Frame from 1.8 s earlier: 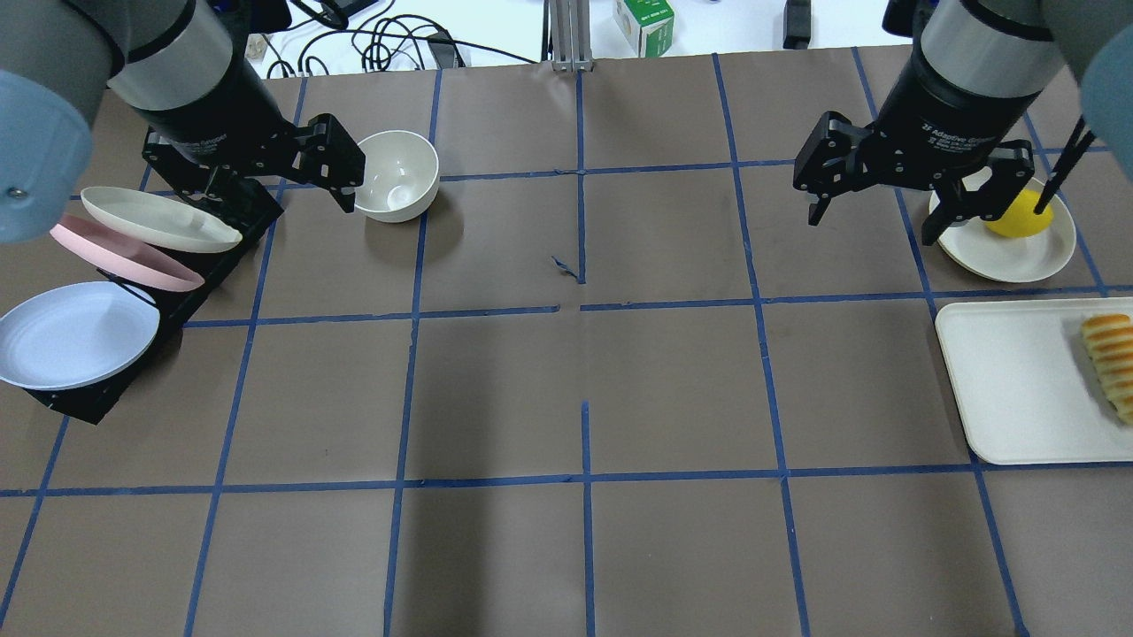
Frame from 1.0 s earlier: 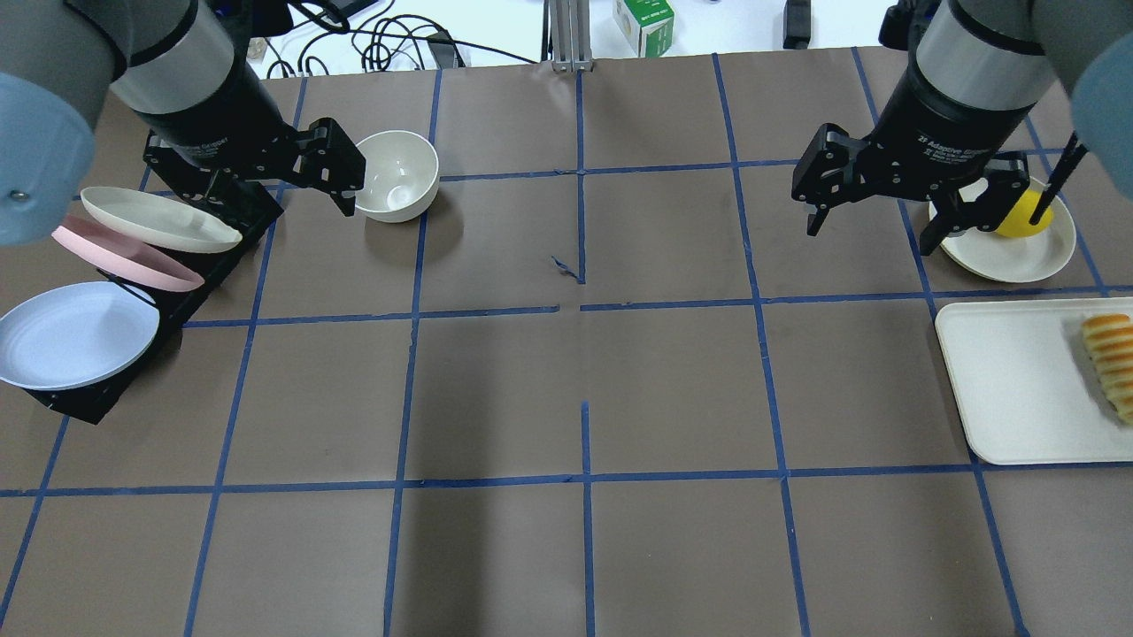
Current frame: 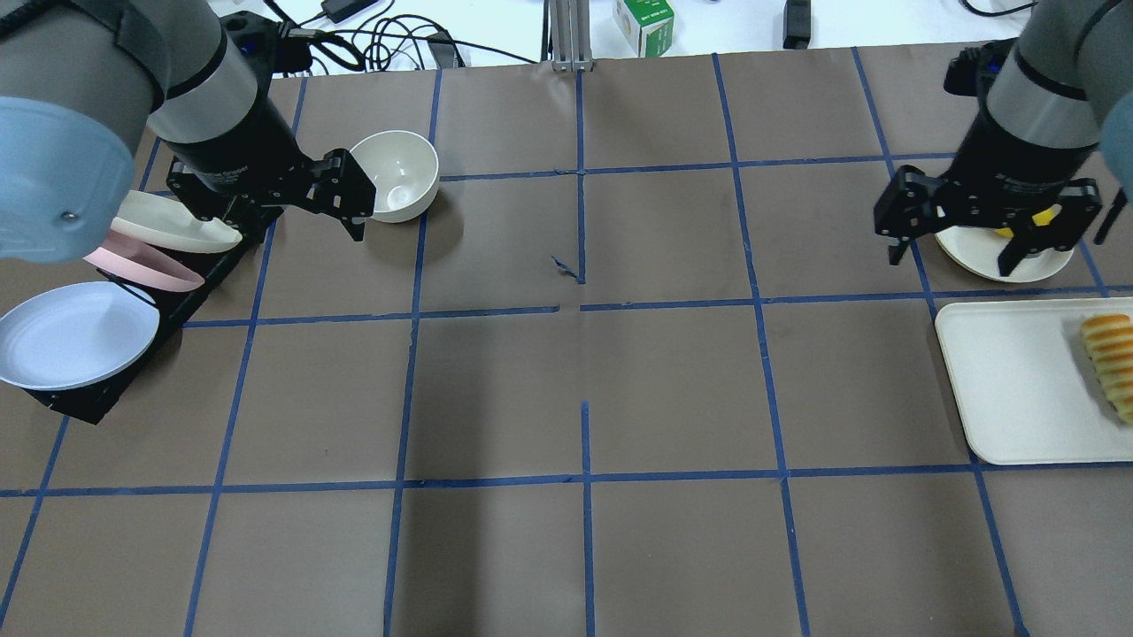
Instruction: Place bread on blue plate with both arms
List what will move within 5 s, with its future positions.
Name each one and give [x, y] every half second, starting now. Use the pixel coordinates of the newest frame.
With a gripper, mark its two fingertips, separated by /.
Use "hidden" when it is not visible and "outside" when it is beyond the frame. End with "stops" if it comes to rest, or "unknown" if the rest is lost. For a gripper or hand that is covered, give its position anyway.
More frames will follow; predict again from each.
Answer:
ridged bread loaf: [1119, 368] [1119, 368] [1119, 368] [1119, 368] [1119, 368] [1119, 368] [1119, 368] [1125, 361] [1130, 335] [1126, 310] [1108, 289]
robot's left gripper: [268, 235]/[358, 232] [267, 218]/[356, 215] [269, 215]/[359, 211] [271, 208]/[361, 203] [62, 226]/[152, 215] outside outside outside outside/[14, 321] outside/[24, 326] outside/[27, 342]
robot's right gripper: [898, 260]/[999, 271] [1039, 309]/outside [1082, 353]/outside [1114, 371]/outside [1114, 378]/outside [1110, 377]/outside [1104, 378]/outside [1128, 374]/outside outside outside [1109, 297]/[1118, 297]

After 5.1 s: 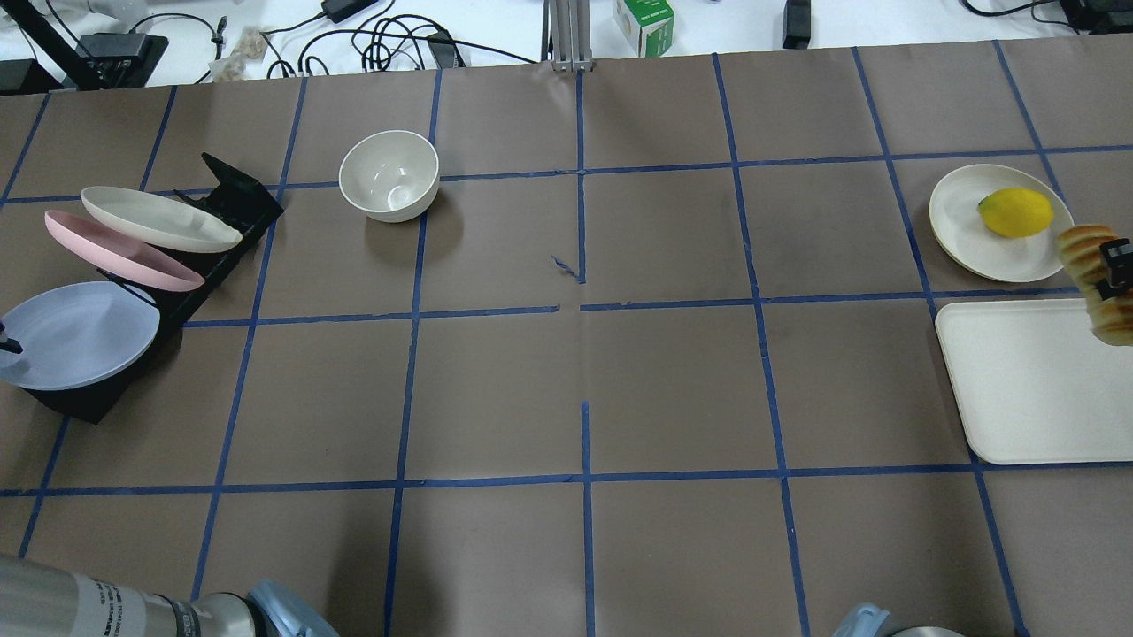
blue plate: [74, 334] [62, 336] [47, 337] [32, 338] [188, 290] [388, 258] [499, 258] [530, 282] [555, 306] stops
ridged bread loaf: [1103, 285] [1089, 266] [1036, 244] [980, 222] [928, 220] [851, 225] [770, 233] [687, 240] [626, 253] [599, 268] [575, 287]
robot's left gripper: outside/[23, 347] outside outside outside [151, 302]/[151, 302] [330, 283]/[330, 283] [440, 283]/[440, 283] [471, 313]/[471, 313] [495, 322]/[497, 320] [413, 284]/[457, 263] [278, 214]/[356, 200]
robot's right gripper: [1104, 293]/[1112, 293] [1088, 275]/[1096, 274] [1041, 247]/[1049, 247] [978, 230]/[988, 231] [914, 226]/[923, 226] [844, 227]/[853, 228] [769, 231]/[777, 232] [675, 241]/[682, 242] [623, 253]/[630, 254] [590, 270]/[597, 271] [563, 295]/[569, 295]

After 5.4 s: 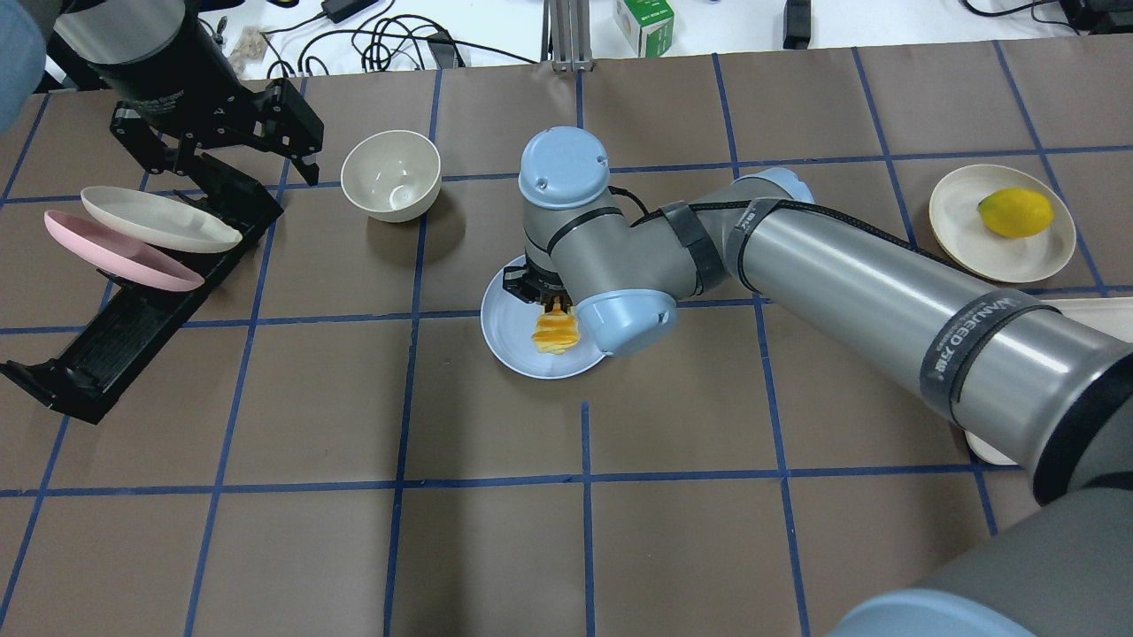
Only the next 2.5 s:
robot's left gripper: [225, 191]/[314, 179] [231, 208]/[322, 199] [244, 216]/[334, 216] [267, 196]/[356, 193] [263, 209]/[351, 205] [273, 202]/[358, 199]
robot's right gripper: [552, 306]/[561, 307] [527, 305]/[576, 307] [609, 270]/[682, 268] [773, 227]/[859, 234] [822, 226]/[920, 238] [800, 229]/[897, 239]

